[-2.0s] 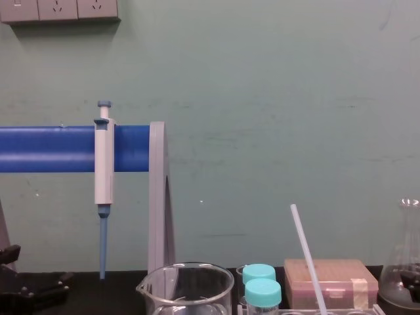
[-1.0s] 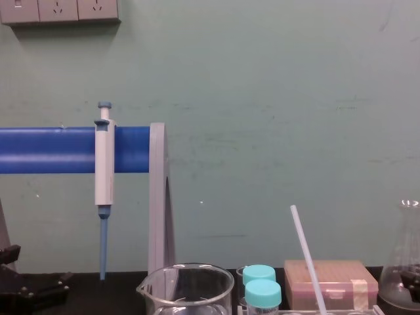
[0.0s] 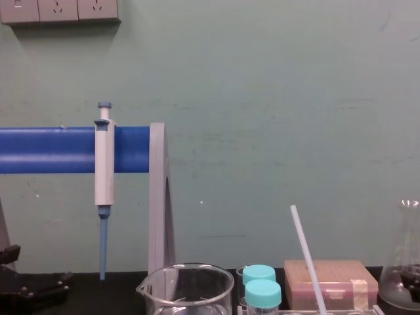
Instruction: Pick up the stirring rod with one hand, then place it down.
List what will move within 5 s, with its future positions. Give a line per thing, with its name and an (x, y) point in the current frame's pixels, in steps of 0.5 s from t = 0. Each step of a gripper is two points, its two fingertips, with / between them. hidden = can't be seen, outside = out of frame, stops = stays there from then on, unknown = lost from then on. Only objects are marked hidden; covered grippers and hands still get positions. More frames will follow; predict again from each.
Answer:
white stirring rod: (316, 286) (316, 286) (316, 286) (316, 286) (316, 286) (316, 286) (316, 286) (316, 286) (317, 284) (316, 273) (316, 255)
right black gripper: (402, 277)/(419, 270) (388, 241)/(419, 235) (356, 210)/(402, 205) (299, 232)/(339, 226) (276, 249)/(316, 243) (275, 253)/(314, 246) (280, 253)/(309, 248) (290, 251)/(302, 249) (295, 248)/(301, 246) (295, 237)/(302, 235) (297, 219)/(304, 217)

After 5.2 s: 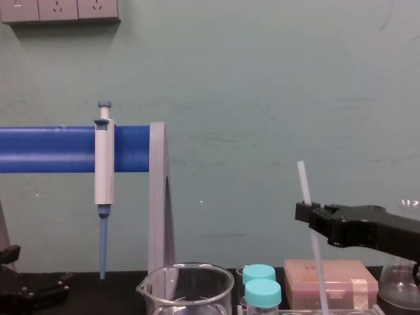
white stirring rod: (316, 248) (344, 167) (373, 150) (374, 156) (373, 159) (372, 160) (370, 161) (369, 163) (368, 164) (356, 179) (341, 196)
right black gripper: (298, 212)/(305, 209) (329, 127)/(337, 125) (360, 112)/(367, 110) (360, 118)/(367, 116) (358, 120)/(365, 119) (357, 122)/(364, 120) (355, 122)/(363, 121) (354, 124)/(361, 123) (353, 126)/(360, 124) (340, 140)/(348, 139) (325, 158)/(332, 156)

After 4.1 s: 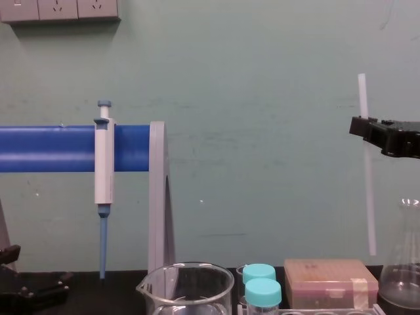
white stirring rod: (367, 165) (353, 182) (338, 199) (324, 217) (319, 234) (319, 249) (321, 264) (320, 275) (317, 280) (314, 285) (312, 287)
right black gripper: (352, 126)/(360, 125) (337, 144)/(345, 142) (322, 161)/(329, 159) (307, 179)/(314, 177) (302, 197)/(309, 195) (302, 213)/(310, 211) (304, 228)/(311, 226) (302, 239)/(313, 236) (297, 241)/(316, 236) (292, 244)/(319, 236) (307, 239)/(342, 230)

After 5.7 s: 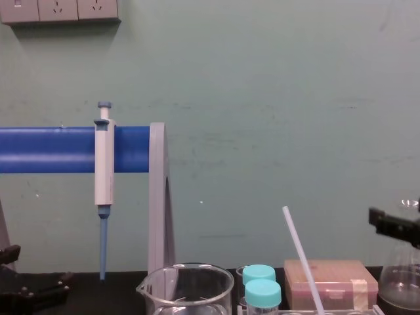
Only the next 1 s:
right black gripper: (371, 217)/(419, 206) (379, 251)/(419, 242) (380, 250)/(419, 242)

